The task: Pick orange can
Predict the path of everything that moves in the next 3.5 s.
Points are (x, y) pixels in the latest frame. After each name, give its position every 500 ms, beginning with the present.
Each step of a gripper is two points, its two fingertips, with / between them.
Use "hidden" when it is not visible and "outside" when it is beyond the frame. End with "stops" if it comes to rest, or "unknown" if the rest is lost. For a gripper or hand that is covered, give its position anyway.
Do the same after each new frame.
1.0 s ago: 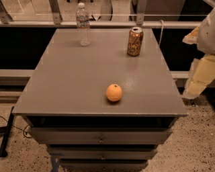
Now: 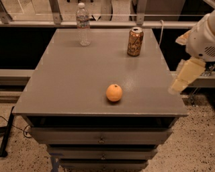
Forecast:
orange soda can: (135, 42) (135, 42) (135, 42) (135, 42) (135, 42) (135, 42) (135, 42) (136, 37)
robot gripper: (170, 91)/(176, 41) (152, 69)/(166, 30) (141, 47)/(161, 19) (139, 42)/(157, 23) (135, 43)/(149, 26) (131, 44)/(142, 30) (130, 43)/(136, 35) (131, 37)/(137, 29)

